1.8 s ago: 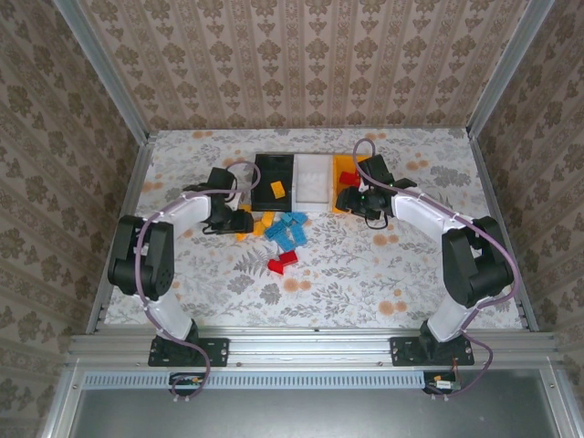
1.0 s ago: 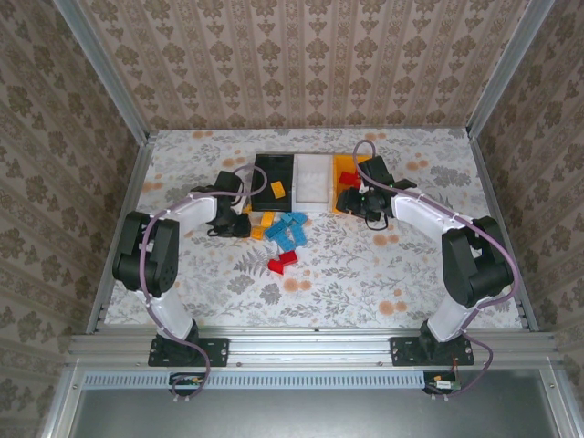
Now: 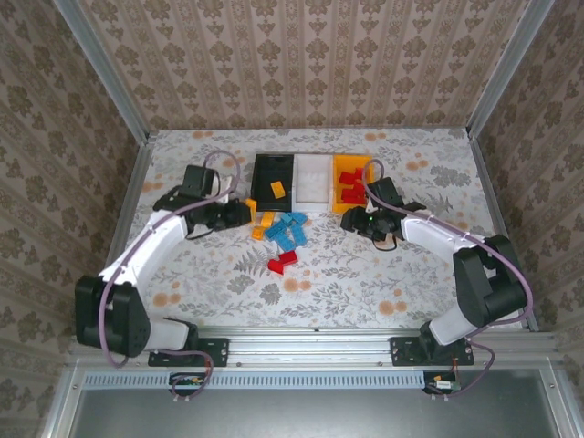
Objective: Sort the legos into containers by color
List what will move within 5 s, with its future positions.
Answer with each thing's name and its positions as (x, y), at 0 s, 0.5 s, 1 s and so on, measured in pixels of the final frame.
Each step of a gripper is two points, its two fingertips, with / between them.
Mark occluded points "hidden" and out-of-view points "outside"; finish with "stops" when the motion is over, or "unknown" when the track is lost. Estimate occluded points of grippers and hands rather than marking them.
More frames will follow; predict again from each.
orange lego brick: (249, 207) (259, 200) (268, 193) (277, 186) (279, 185) (280, 184) (281, 182) (280, 178) (279, 173) stops
robot's left gripper: (246, 219)/(250, 218) (262, 185)/(267, 184) (268, 181)/(276, 181) (265, 181)/(278, 182) (265, 184)/(277, 185) (275, 186)/(282, 187) (273, 182)/(278, 182) (266, 183)/(272, 184) (260, 176)/(272, 178) (220, 216)/(238, 217) (227, 217)/(244, 219)

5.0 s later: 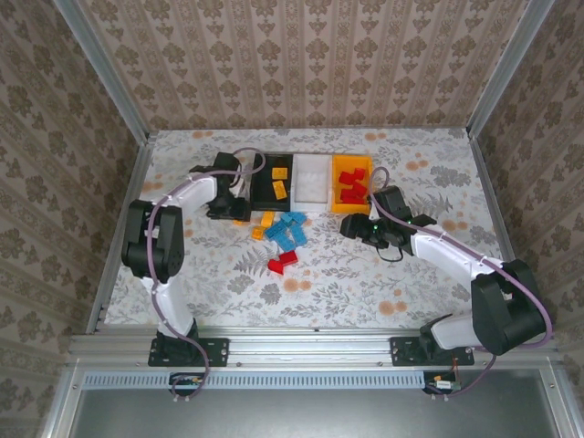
orange lego brick: (239, 218) (237, 217) (235, 215) (252, 190) (275, 176) (269, 183) (266, 189) (268, 195) stops
robot's left gripper: (226, 217)/(244, 219) (233, 217)/(242, 218) (222, 219)/(231, 218) (253, 184)/(260, 182) (273, 172)/(281, 171) (263, 179)/(272, 180) (260, 184)/(271, 185) (252, 183)/(270, 185) (230, 211)/(256, 210) (219, 229)/(249, 225) (221, 229)/(250, 225)
robot's right gripper: (343, 229)/(361, 235) (344, 230)/(361, 236) (344, 234)/(362, 240) (344, 234)/(362, 241) (346, 239)/(364, 245) (346, 240)/(365, 246) (347, 241)/(365, 246) (337, 244)/(356, 248) (288, 264)/(307, 261) (283, 260)/(302, 259) (289, 255)/(306, 255)

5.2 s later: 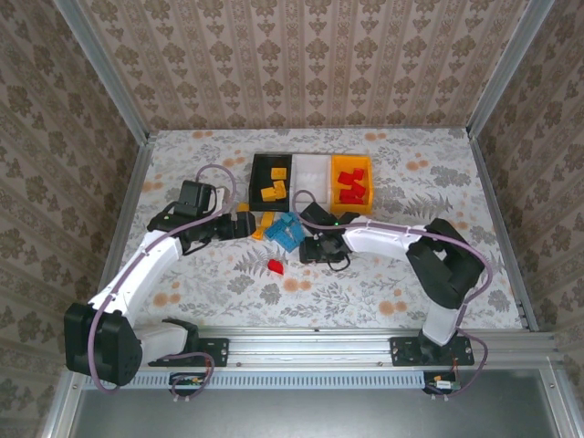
red lego brick: hidden (318, 258) (318, 258) (321, 253) (332, 224) (344, 195) (350, 178) hidden (349, 176) stops
robot's left gripper: (222, 229)/(251, 225) (222, 233)/(251, 228) (218, 236)/(247, 230) (218, 236)/(247, 231) (217, 237)/(246, 231) (215, 239)/(243, 232) (222, 243)/(250, 238) (223, 240)/(250, 233) (222, 242)/(246, 232) (221, 245)/(244, 234) (221, 247)/(244, 236)
robot's right gripper: (307, 257)/(324, 256) (305, 253)/(329, 250) (307, 256)/(326, 254) (311, 254)/(327, 252) (334, 221)/(350, 222) (345, 175)/(360, 178) (340, 165)/(360, 168) (311, 209)/(331, 207) (290, 232)/(308, 227) (292, 232)/(306, 228) (301, 234)/(310, 232)

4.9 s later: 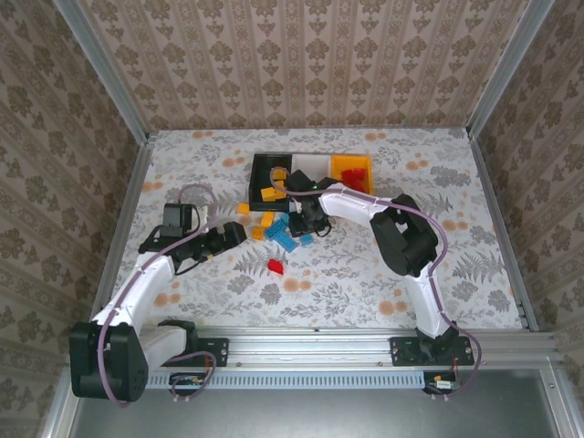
blue lego brick: (305, 235) (320, 242) (308, 188) (309, 191) (309, 193) hidden (312, 195) stops
robot's right gripper: (298, 233)/(309, 230) (312, 237)/(322, 235) (301, 181)/(311, 181) (302, 180)/(311, 179) (303, 184)/(317, 183) (296, 212)/(316, 208) (286, 241)/(305, 234) (281, 243)/(298, 236) (286, 244)/(297, 240) (303, 247)/(312, 244) (314, 207)/(323, 207)

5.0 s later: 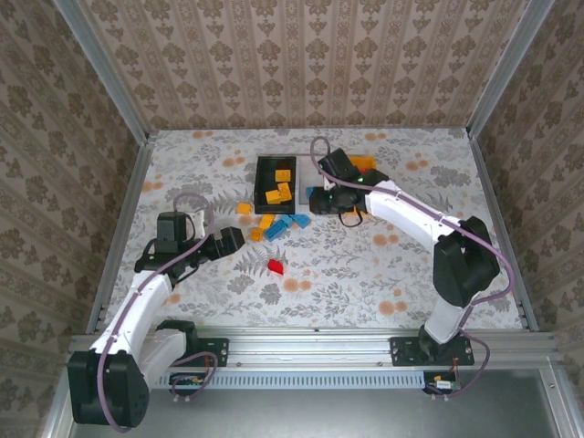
small blue lego brick: (287, 221) (287, 221) (287, 221) (287, 221) (287, 221) (287, 221) (291, 223) (306, 232) (319, 240) stops
robot's right gripper: (314, 206)/(323, 206) (308, 180)/(317, 180) (308, 184)/(318, 185) (305, 184)/(321, 185) (282, 217)/(301, 217) (274, 221)/(287, 222) (270, 216)/(277, 217) (296, 233)/(304, 233) (311, 235)/(329, 233) (312, 239)/(328, 237) (315, 238)/(324, 237)

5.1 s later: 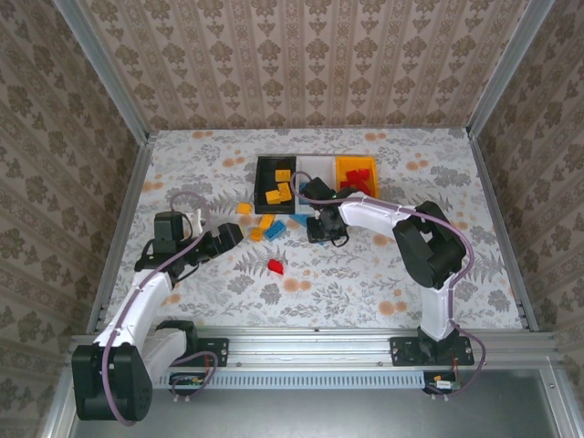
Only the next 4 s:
black bin: (276, 184) (276, 184) (276, 184) (276, 184) (276, 184) (276, 181) (276, 181) (279, 190) (284, 204)
orange lego brick: (283, 175) (283, 175) (283, 175) (283, 175) (283, 174) (282, 172) (282, 172) (283, 180) (283, 193)
orange lego brick: (273, 197) (273, 197) (273, 197) (273, 197) (273, 196) (273, 194) (273, 194) (277, 203) (283, 216)
orange lego brick: (266, 222) (266, 222) (266, 222) (266, 222) (266, 221) (266, 221) (266, 221) (269, 229) (273, 242)
small blue lego brick: (319, 240) hidden hidden hidden hidden hidden (321, 174) (322, 179) (324, 187)
blue lego brick: (275, 231) (275, 231) (275, 231) (275, 231) (275, 231) (275, 231) (275, 231) (279, 238) (286, 248)
robot's right gripper: (315, 238)/(325, 236) (309, 191)/(319, 191) (304, 184)/(321, 183) (306, 219)/(324, 216) (299, 225)/(319, 222) (298, 223)/(316, 219) (300, 223)/(313, 218) (300, 221)/(308, 217) (318, 244)/(327, 241)

